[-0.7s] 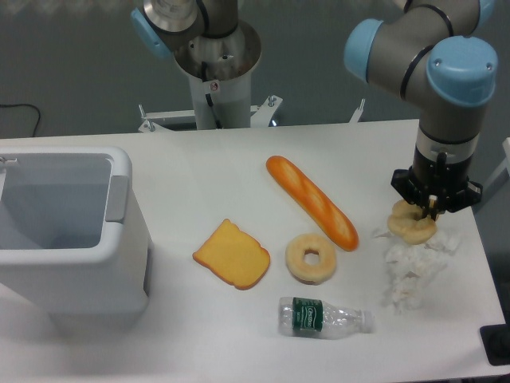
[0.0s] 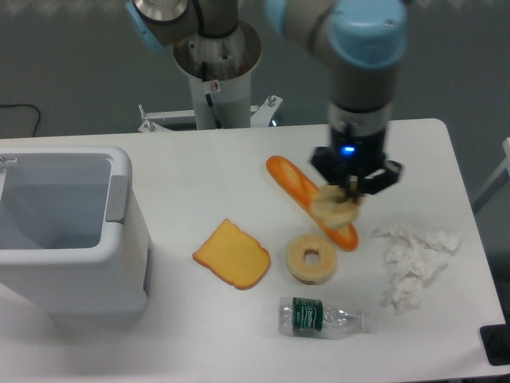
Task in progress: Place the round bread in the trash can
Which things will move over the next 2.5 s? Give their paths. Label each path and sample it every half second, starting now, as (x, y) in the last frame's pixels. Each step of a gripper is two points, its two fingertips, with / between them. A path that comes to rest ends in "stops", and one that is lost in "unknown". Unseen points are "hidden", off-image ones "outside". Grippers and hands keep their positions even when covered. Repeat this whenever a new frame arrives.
round bread roll: (335, 207) (231, 204) (156, 200) (90, 195) hidden hidden
robot gripper: (345, 195)/(355, 199) (238, 192)/(249, 198) (155, 184)/(171, 190) (78, 174)/(100, 179) (170, 174)/(211, 181) (261, 174)/(321, 184)

